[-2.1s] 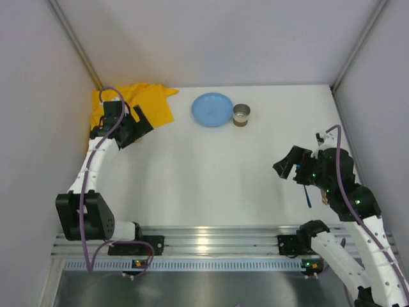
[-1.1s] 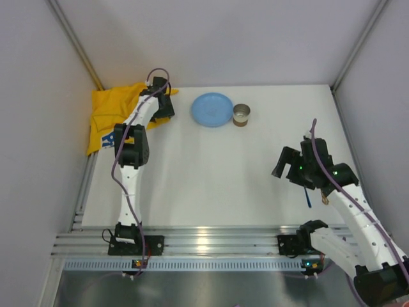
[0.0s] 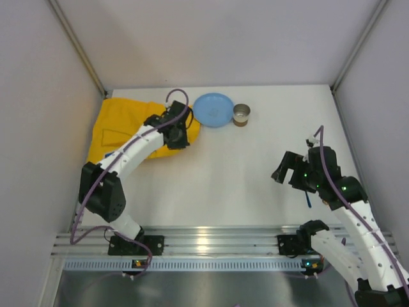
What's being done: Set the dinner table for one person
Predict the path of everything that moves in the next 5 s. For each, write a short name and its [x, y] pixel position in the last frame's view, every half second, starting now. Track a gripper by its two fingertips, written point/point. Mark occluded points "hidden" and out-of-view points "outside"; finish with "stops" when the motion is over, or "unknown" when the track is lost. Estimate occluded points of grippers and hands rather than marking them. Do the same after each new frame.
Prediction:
yellow printed placemat: [139, 130] [179, 188] [179, 188] [179, 188] [179, 188] [185, 189] [185, 189] [185, 189] [185, 189] [189, 186] [203, 177]
blue plate: [213, 109] [219, 123] [219, 123] [219, 123] [219, 123] [219, 125] [219, 125] [221, 125] [214, 117] [182, 110] [179, 130]
metal cup: [241, 115] [248, 115] [248, 115] [248, 115] [248, 115] [248, 115] [248, 115] [251, 115] [265, 112] stops
robot's left gripper: [182, 148]/[182, 148] [231, 191]/[253, 198] [187, 158]/[211, 154] [148, 168]/[171, 161] [141, 169]/[163, 162] [146, 163]/[167, 157] [170, 144]/[189, 138] [201, 135]/[217, 129] [203, 129]/[203, 129] [153, 109]/[153, 109] [151, 137]/[151, 137]
robot's right gripper: [273, 175]/[295, 182] [277, 186]/[299, 191] [255, 171]/[275, 177] [210, 150]/[211, 151] [215, 162]/[215, 162] [256, 167]/[256, 168] [248, 156]/[262, 160] [252, 165]/[267, 168] [245, 161]/[248, 161] [215, 159]/[215, 159] [244, 145]/[244, 145]

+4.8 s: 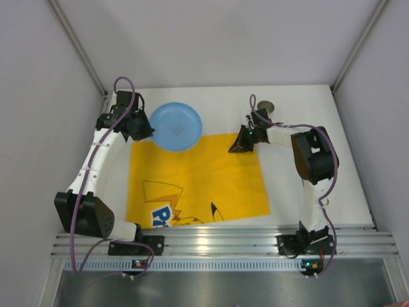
yellow printed placemat: [197, 180] [215, 170] stops
blue plate: [175, 127] [186, 136] [208, 157] [212, 169] stops
metal cup: [265, 112] [266, 110] [267, 110] [267, 110] [267, 110] [267, 110] [257, 112] [248, 139] stops
robot's left gripper: [151, 134]/[151, 134] [160, 142]/[160, 142] [187, 166]/[188, 166] [182, 168]/[202, 163] [174, 150]/[194, 145] [168, 153]/[188, 147] [168, 154]/[189, 148] [160, 157]/[181, 151] [157, 160]/[178, 155] [159, 164]/[180, 160] [160, 165]/[180, 161]
robot's right gripper: [230, 151]/[230, 151] [249, 143]/[249, 143] [259, 112]/[278, 120] [266, 92]/[285, 101] [265, 105]/[282, 114] [272, 115]/[274, 116] [263, 118]/[265, 119] [255, 142]/[258, 143] [268, 137]/[290, 145] [295, 171]/[313, 180] [301, 173]/[303, 174]

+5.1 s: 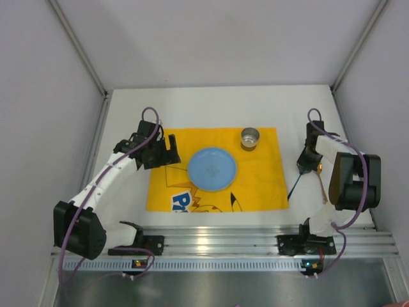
blue fork: [298, 180] [286, 154] [269, 142] [256, 141] [238, 142] [203, 151] [177, 161] [175, 166] [174, 171] stops
gold spoon: [321, 182] [325, 186] [325, 186] [325, 186] [325, 186] [325, 186] [325, 186] [325, 186] [325, 186] [320, 180] [305, 164]
robot's left gripper: [160, 165]/[180, 161] [171, 159]/[190, 155] [225, 135]/[237, 137] [240, 149]/[249, 152] [245, 155]/[245, 155] [191, 158]/[191, 158] [177, 177]/[177, 177] [167, 188]/[183, 180] [160, 172]/[178, 166] [160, 178]/[178, 172] [158, 176]/[176, 169]
robot's right gripper: [303, 173]/[303, 173] [292, 148]/[292, 148] [267, 134]/[267, 134] [255, 131]/[255, 132] [254, 126]/[254, 126] [243, 122]/[266, 131] [260, 149]/[282, 158] [282, 145]/[304, 156] [311, 167]/[331, 182] [319, 183]/[334, 192] [330, 183]/[330, 183]

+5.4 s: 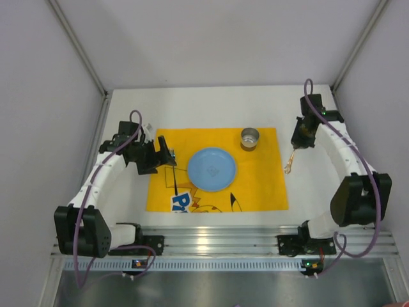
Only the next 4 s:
gold spoon: [294, 152] [266, 172] [256, 170] stops
robot's left gripper: [158, 171]/[175, 164] [154, 164]/[173, 156] [148, 174]/[167, 165] [142, 163]/[163, 155] [133, 149]/[155, 149] [132, 159]/[154, 159] [135, 154]/[155, 153] stops
robot's right gripper: [297, 148]/[297, 148] [264, 174]/[264, 174] [253, 169]/[265, 170] [264, 146]/[285, 149] [276, 166]/[294, 170] [285, 178]/[303, 182] [280, 171]/[300, 177] [265, 168]/[285, 171] [259, 190]/[275, 189]

